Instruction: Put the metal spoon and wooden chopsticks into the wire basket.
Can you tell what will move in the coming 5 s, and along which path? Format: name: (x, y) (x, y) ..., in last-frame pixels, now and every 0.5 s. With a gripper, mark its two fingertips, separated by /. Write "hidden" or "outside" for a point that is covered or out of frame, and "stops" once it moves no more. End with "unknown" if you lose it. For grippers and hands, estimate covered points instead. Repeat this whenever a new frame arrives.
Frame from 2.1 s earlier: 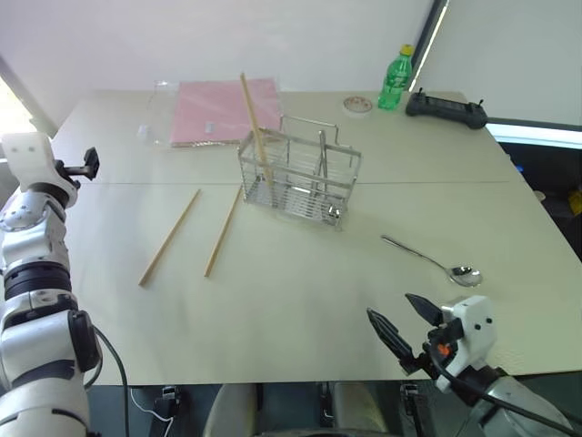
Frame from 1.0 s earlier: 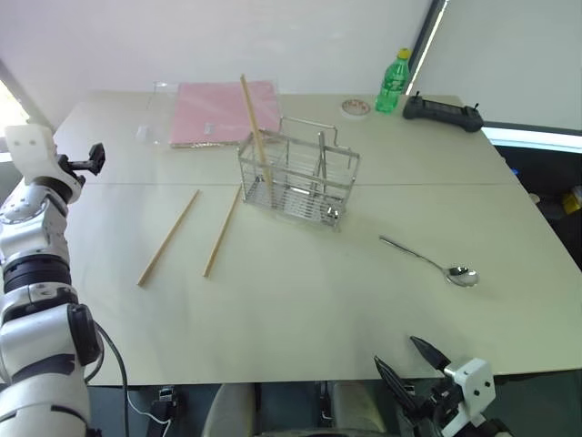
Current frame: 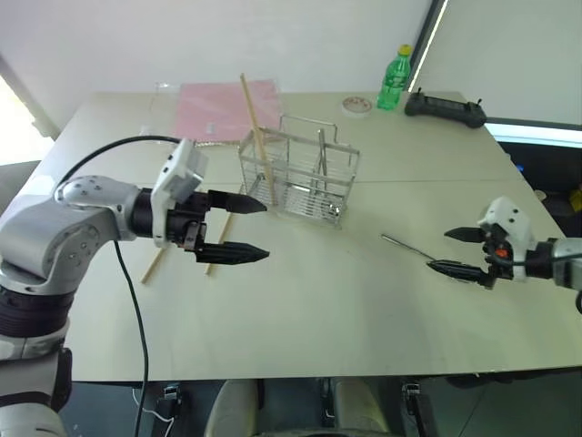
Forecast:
metal spoon: (433, 259) (434, 259) (435, 259) (415, 226) (361, 141) (320, 100) (313, 147) (315, 174) (318, 174) stops
left gripper: (267, 208)/(270, 254) (272, 203)/(276, 249) (273, 195)/(278, 241) (274, 182)/(280, 227) (274, 165)/(282, 208) (271, 151)/(283, 194) (265, 144)/(279, 188) (244, 134)/(261, 174) (210, 158)/(233, 183) (175, 207)/(206, 212) (176, 203)/(207, 207)
right gripper: (444, 234)/(426, 263) (437, 243)/(425, 262) (435, 254)/(429, 262) (414, 227)/(410, 231) (362, 149)/(357, 152) (322, 109)/(316, 112) (323, 113)/(303, 116) (378, 114)/(348, 132) (401, 158)/(377, 193) (387, 228)/(373, 274) (395, 232)/(378, 277)

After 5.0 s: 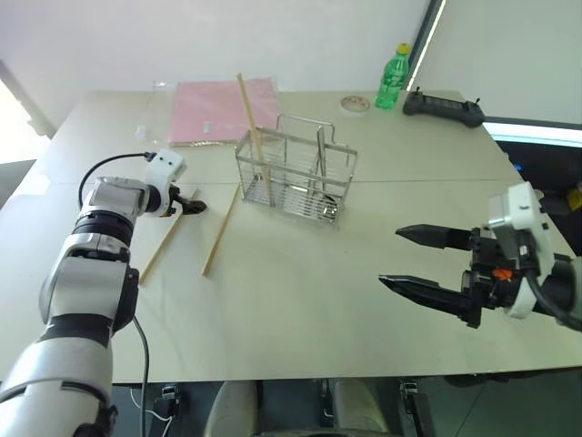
wooden chopstick: (167, 237) (166, 232) (169, 82) (232, 67) (257, 74) (262, 110) (262, 129) stops
left gripper: (176, 203)/(207, 207) (187, 198)/(195, 201) (161, 5)/(167, 7) (225, 1)/(233, 1) (255, 1)/(262, 2) (256, 26)/(276, 29) (242, 74)/(272, 79) (223, 126)/(255, 132) (210, 173)/(243, 181) (220, 197)/(246, 203) (232, 197)/(241, 200)
right gripper: (395, 232)/(378, 277) (397, 226)/(380, 271) (397, 224)/(378, 268) (394, 227)/(374, 268) (395, 225)/(373, 264) (396, 222)/(372, 260) (395, 220)/(372, 257) (393, 221)/(370, 257) (392, 222)/(369, 257) (394, 224)/(369, 258) (397, 229)/(370, 263)

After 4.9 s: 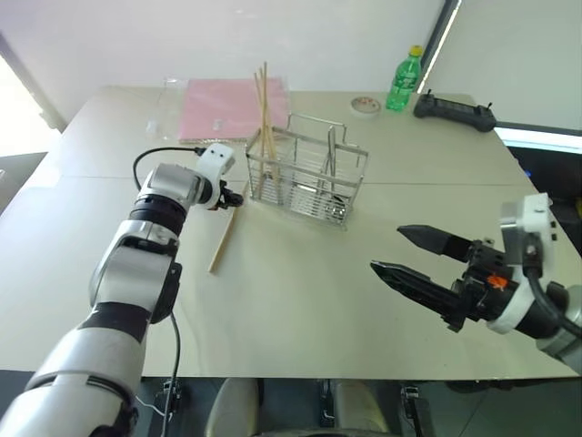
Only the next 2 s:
wooden chopstick: (228, 228) (211, 223) (166, 73) (256, 71) (267, 80)
left gripper: (235, 198)/(244, 200) (224, 194)/(231, 197) (151, 35)/(159, 36) (255, 0)/(262, 0) (267, 5)/(275, 6)

